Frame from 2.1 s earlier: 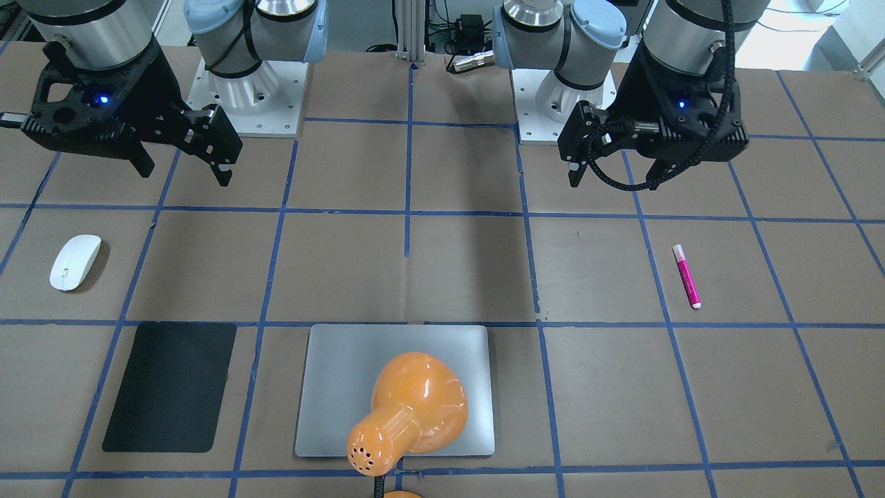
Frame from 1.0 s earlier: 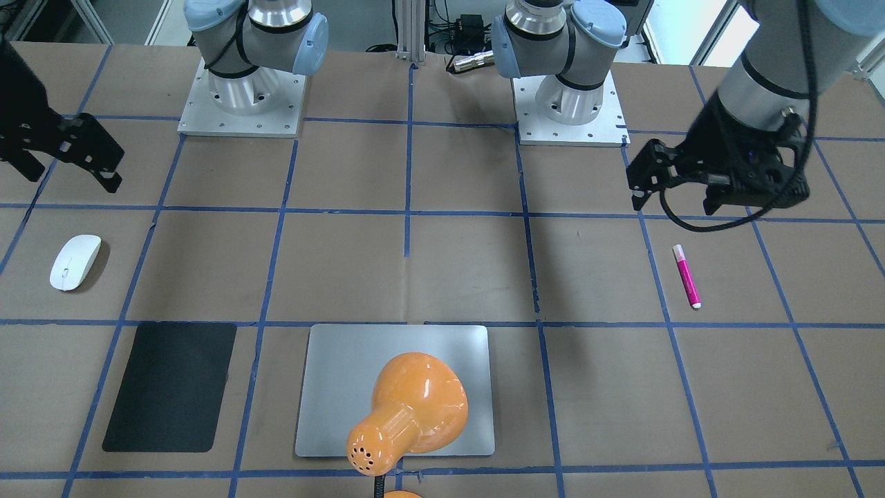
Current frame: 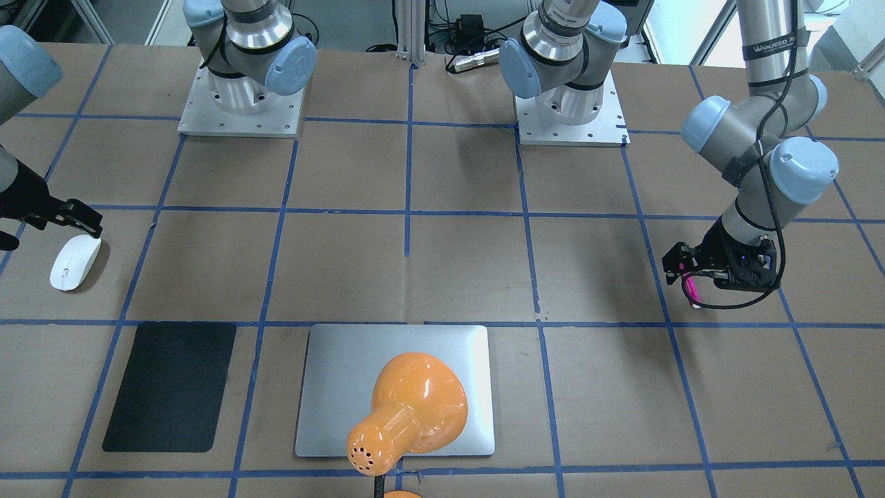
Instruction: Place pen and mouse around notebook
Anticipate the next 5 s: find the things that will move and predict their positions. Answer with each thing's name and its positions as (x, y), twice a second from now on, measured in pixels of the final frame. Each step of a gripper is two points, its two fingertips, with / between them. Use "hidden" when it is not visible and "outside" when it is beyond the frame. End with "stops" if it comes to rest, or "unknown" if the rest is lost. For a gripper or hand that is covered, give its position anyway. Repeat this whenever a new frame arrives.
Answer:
white computer mouse: (75, 261) (75, 261) (73, 262) (69, 264) (75, 282) (95, 322) (115, 362) (142, 379) (169, 393) (173, 392) (169, 385)
pink pen: (687, 277) (687, 277) (687, 276) (684, 276) (658, 272) (597, 264) (537, 256) (487, 257) (439, 258) (422, 262) (416, 267)
robot's left gripper: (716, 284)/(669, 281) (720, 279)/(679, 284) (705, 276)/(668, 282) (688, 276)/(672, 279) (682, 273)/(674, 275) (631, 265)/(624, 269) (540, 256)/(536, 263) (465, 246)/(464, 254) (430, 253)/(431, 261) (413, 263)/(414, 271) (416, 265)/(417, 274)
robot's right gripper: (99, 234)/(49, 227) (101, 247)/(52, 242) (99, 258)/(52, 254) (100, 261)/(59, 257) (82, 268)/(49, 266) (79, 305)/(42, 306) (141, 349)/(104, 350) (189, 383)/(153, 383) (207, 388)/(171, 387) (193, 381)/(158, 380) (191, 370)/(138, 367)

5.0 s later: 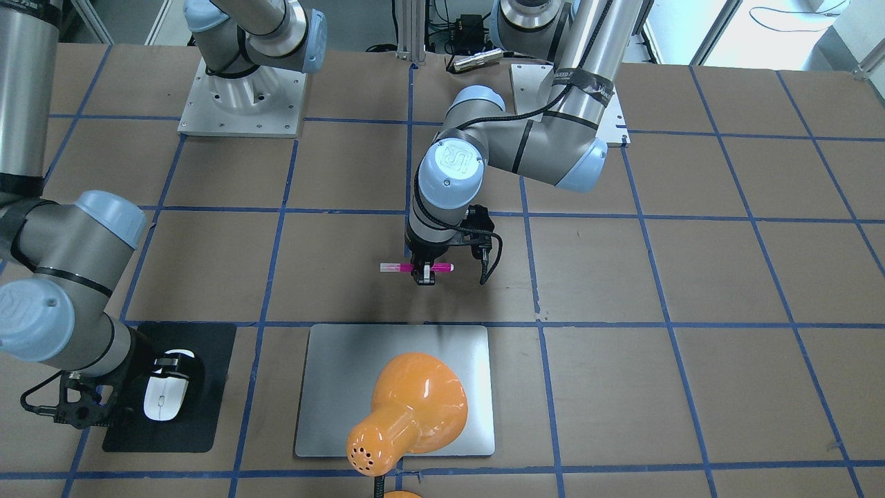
robot's left gripper: (416, 265)/(417, 274) (413, 265)/(414, 273) (411, 258)/(411, 274) (435, 248)/(429, 290) (547, 240)/(527, 278) (638, 196)/(592, 221) (652, 176)/(590, 186) (666, 200)/(598, 201) (659, 199)/(589, 193) (659, 183)/(590, 183) (660, 182)/(592, 183)
robot's right gripper: (192, 371)/(141, 368) (204, 328)/(141, 326) (210, 217)/(135, 216) (225, 169)/(152, 167) stops

